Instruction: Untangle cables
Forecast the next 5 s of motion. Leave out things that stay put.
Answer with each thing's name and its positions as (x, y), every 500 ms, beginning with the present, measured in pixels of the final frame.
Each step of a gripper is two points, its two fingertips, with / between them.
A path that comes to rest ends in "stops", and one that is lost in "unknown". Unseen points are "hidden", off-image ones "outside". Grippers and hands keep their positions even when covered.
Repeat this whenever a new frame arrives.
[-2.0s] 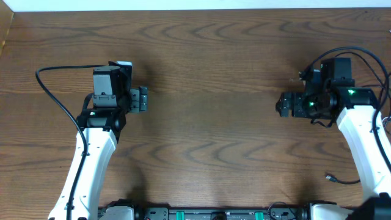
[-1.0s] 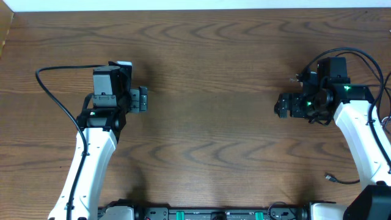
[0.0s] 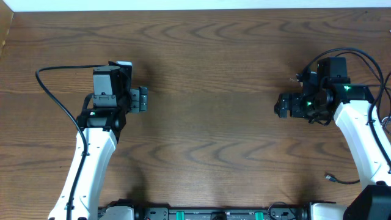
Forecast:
robot's left gripper: (111, 88)/(140, 91) (111, 88)/(140, 91) (111, 88)/(140, 91) (109, 87)/(139, 90) (101, 96)/(134, 96) (93, 107)/(127, 104) (102, 117)/(133, 115) (111, 125)/(140, 122) stops

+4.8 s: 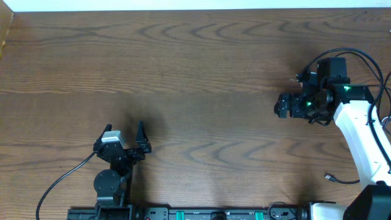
robot's right gripper: (276, 109)/(304, 112) (276, 109)/(304, 112) (279, 102)/(309, 103) (282, 115)/(312, 113) (282, 126)/(312, 121) (281, 127)/(314, 120) (290, 124)/(324, 121) stops

